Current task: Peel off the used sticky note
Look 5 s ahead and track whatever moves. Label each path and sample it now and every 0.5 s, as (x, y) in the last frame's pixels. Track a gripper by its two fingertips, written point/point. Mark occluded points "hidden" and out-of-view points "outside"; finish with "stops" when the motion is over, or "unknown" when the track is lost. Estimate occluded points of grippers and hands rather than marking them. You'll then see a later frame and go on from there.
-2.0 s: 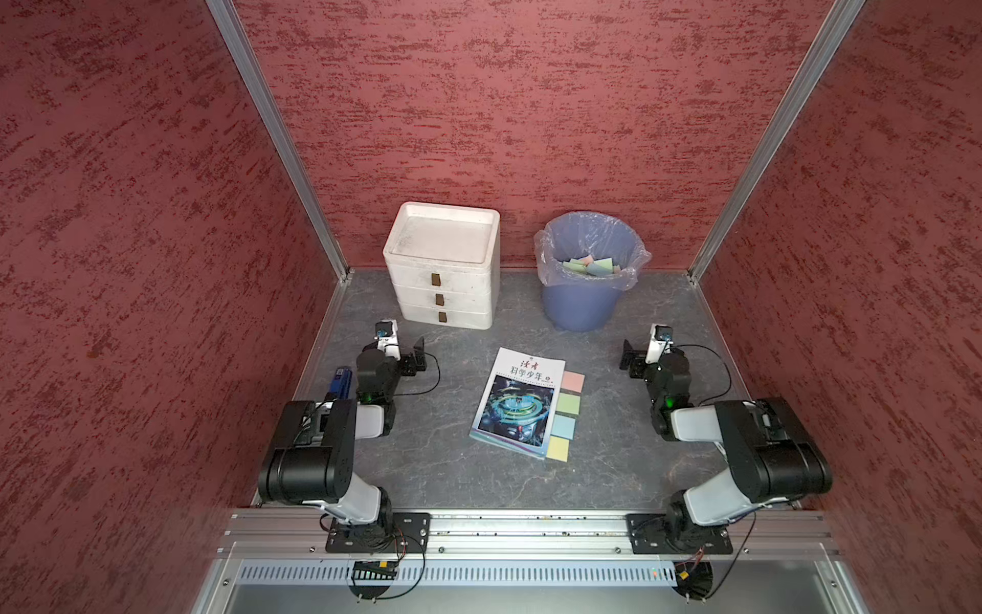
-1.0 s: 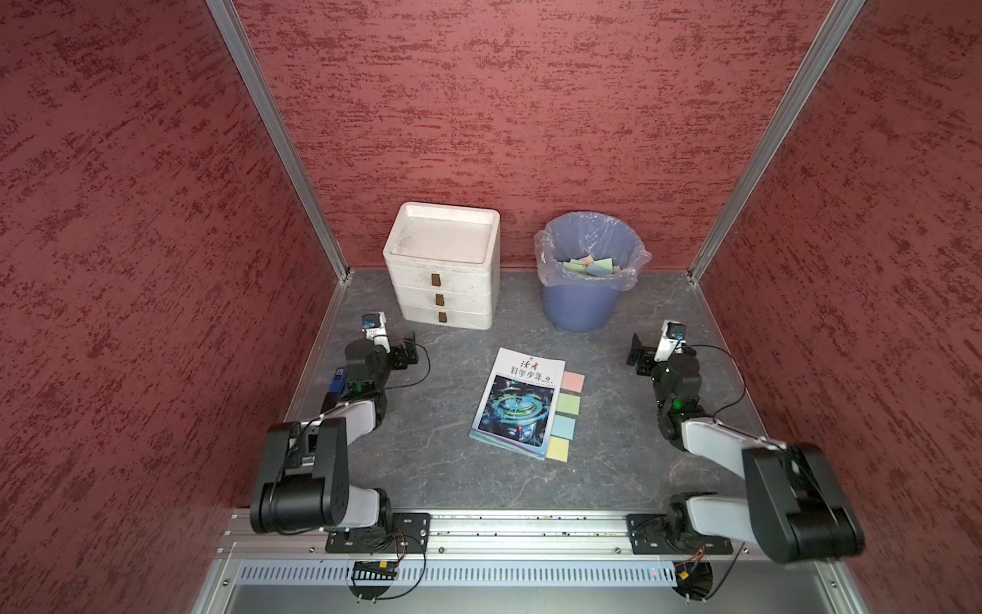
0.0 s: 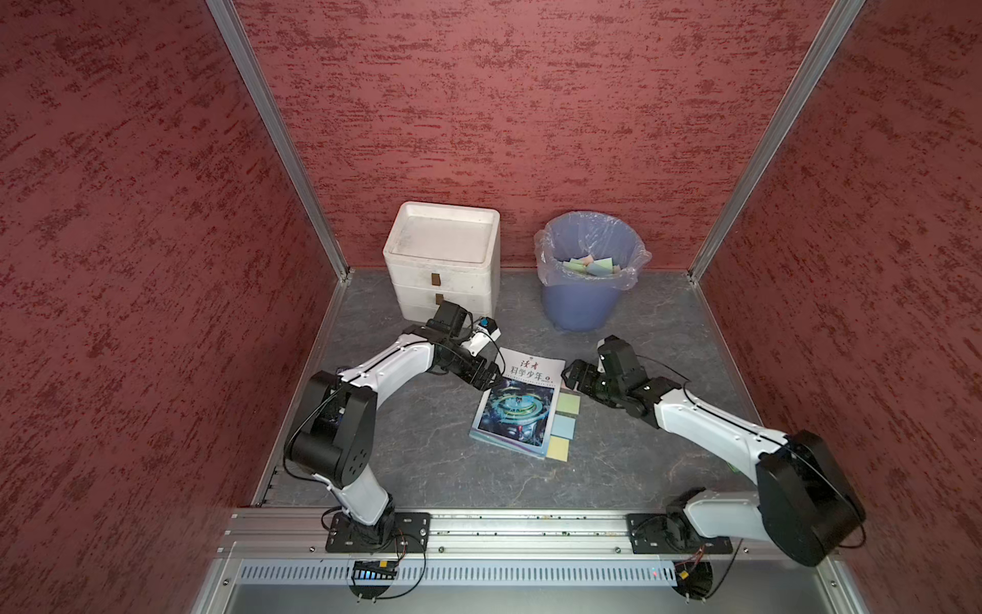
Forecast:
robot's left gripper: (478, 367)/(501, 382) (486, 381)/(503, 392) (486, 385)/(498, 394) (486, 385)/(496, 395) (486, 387)/(495, 396) (486, 387)/(495, 396) (486, 387)/(495, 396) (482, 385)/(490, 392) (438, 351)/(449, 355) (428, 351)/(440, 354) (426, 353)/(438, 356)
robot's right gripper: (563, 374)/(590, 387) (545, 367)/(568, 379) (543, 369)/(564, 381) (538, 367)/(558, 379) (539, 365)/(563, 376) (539, 369)/(562, 379) (535, 366)/(557, 377) (515, 365)/(531, 372) (480, 365)/(497, 369) (446, 370)/(474, 377) (433, 368)/(458, 379)

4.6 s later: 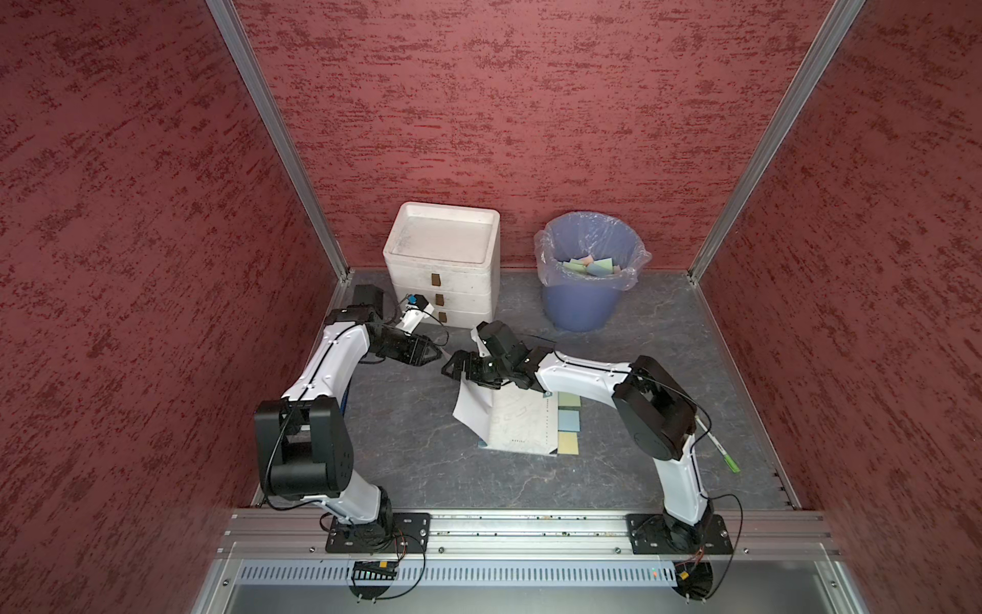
illustrated magazine: (509, 402) (499, 403) (493, 404) stops
robot's left gripper: (428, 351)/(440, 355) (425, 353)/(437, 357) (445, 379)/(456, 384) (444, 393)/(454, 401) (444, 392)/(453, 399) (445, 392)/(454, 399) (445, 392)/(454, 399) (446, 391)/(454, 398) (440, 389)/(449, 394) (422, 382)/(431, 386) (415, 365)/(424, 369)
robot's right gripper: (444, 370)/(471, 377) (433, 368)/(457, 380) (485, 341)/(507, 356) (533, 346)/(555, 361) (530, 350)/(550, 365) (529, 353)/(551, 367) (530, 354)/(552, 368) (519, 358)/(540, 371) (483, 370)/(504, 381) (452, 373)/(475, 384) (450, 372)/(472, 384)

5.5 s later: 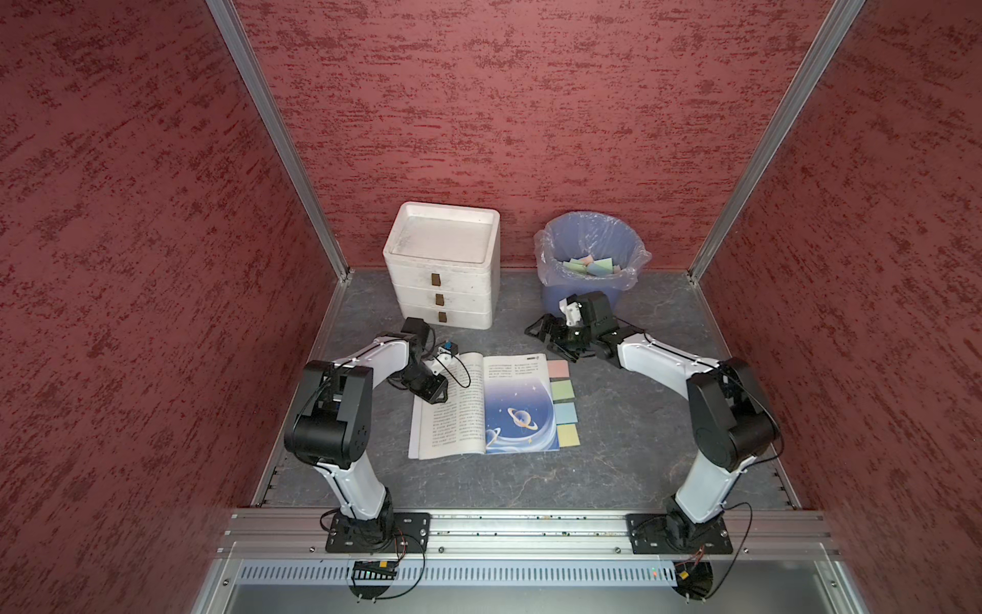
robot's left gripper: (436, 395)/(445, 400) (435, 394)/(444, 400) (435, 394)/(444, 400) (435, 394)/(444, 400) (428, 391)/(437, 396) (410, 382)/(419, 385) (400, 368)/(409, 370) (433, 361)/(442, 365) (494, 363)/(501, 369) (513, 362)/(520, 369) (520, 360)/(526, 365)
robot's right gripper: (526, 332)/(547, 347) (529, 351)/(552, 366) (523, 358)/(545, 371) (514, 364)/(537, 376) (489, 364)/(512, 374) (462, 372)/(486, 382) (442, 379)/(467, 387) (462, 368)/(485, 377) (558, 350)/(578, 365) (550, 353)/(563, 366) (550, 354)/(559, 363)

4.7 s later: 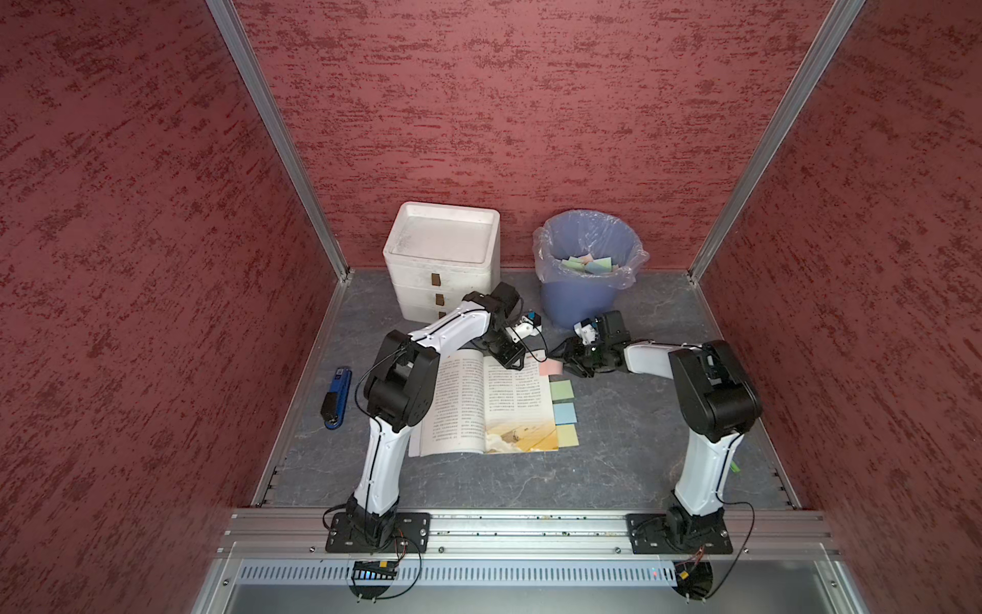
robot's left gripper: (515, 362)/(521, 368) (522, 361)/(527, 365) (526, 365)/(531, 369) (528, 364)/(532, 367) (533, 372)/(536, 375) (544, 369)/(546, 372) (531, 393)/(534, 396) stops
robot's right gripper: (550, 354)/(559, 364) (552, 355)/(561, 364) (552, 356)/(560, 365) (559, 358)/(561, 360) (568, 370)/(569, 371) (568, 367)/(569, 368) (567, 370)/(568, 370) (560, 373)/(569, 378) stops

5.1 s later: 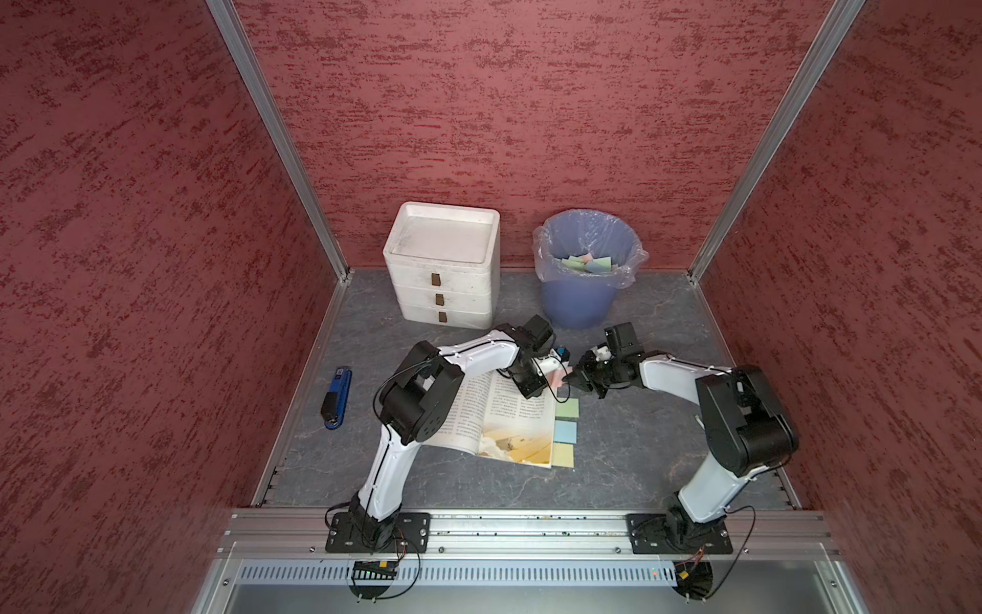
pink sticky note: (557, 375) (558, 372) (566, 365) (595, 344) (612, 270) (600, 239) (585, 255) hidden hidden hidden (586, 259)
robot's left gripper: (536, 391)/(538, 395) (536, 392)/(538, 395) (536, 392)/(537, 395) (530, 390)/(533, 394) (488, 363)/(500, 374) (451, 378)/(471, 391) (444, 387)/(463, 399) (443, 387)/(461, 399) (444, 387)/(462, 398) (443, 393)/(458, 403) (440, 405)/(452, 413)
robot's right gripper: (564, 379)/(565, 380) (564, 373)/(564, 374) (570, 364)/(570, 365) (597, 351)/(598, 352) (637, 270)/(638, 271) (604, 239)/(607, 241) (581, 228)/(610, 230) (570, 222)/(610, 207) (581, 229)/(621, 215) (572, 323)/(609, 327) (541, 387)/(569, 400)

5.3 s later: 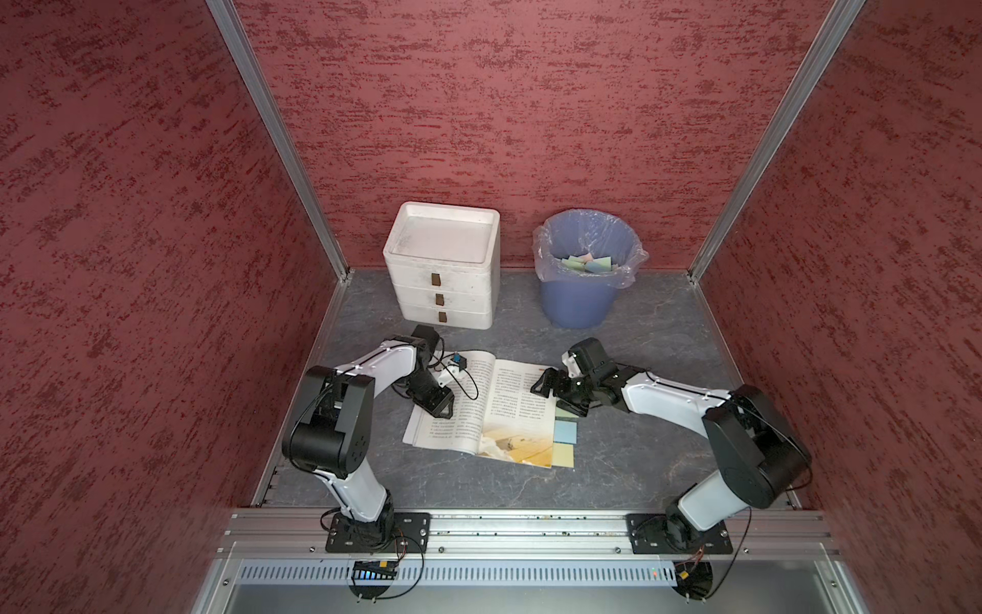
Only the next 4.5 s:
robot's left gripper: (440, 410)/(450, 417) (442, 411)/(451, 418) (444, 411)/(453, 418) (445, 408)/(454, 413) (412, 367)/(421, 369) (436, 373)/(445, 377) (449, 403)/(456, 408) stops
robot's right gripper: (531, 390)/(556, 405) (529, 391)/(553, 405) (516, 392)/(539, 406) (490, 390)/(513, 402) (440, 381)/(464, 389) (456, 391)/(482, 400) (538, 392)/(565, 407) (533, 399)/(560, 413) (528, 396)/(553, 410) (511, 388)/(536, 400)

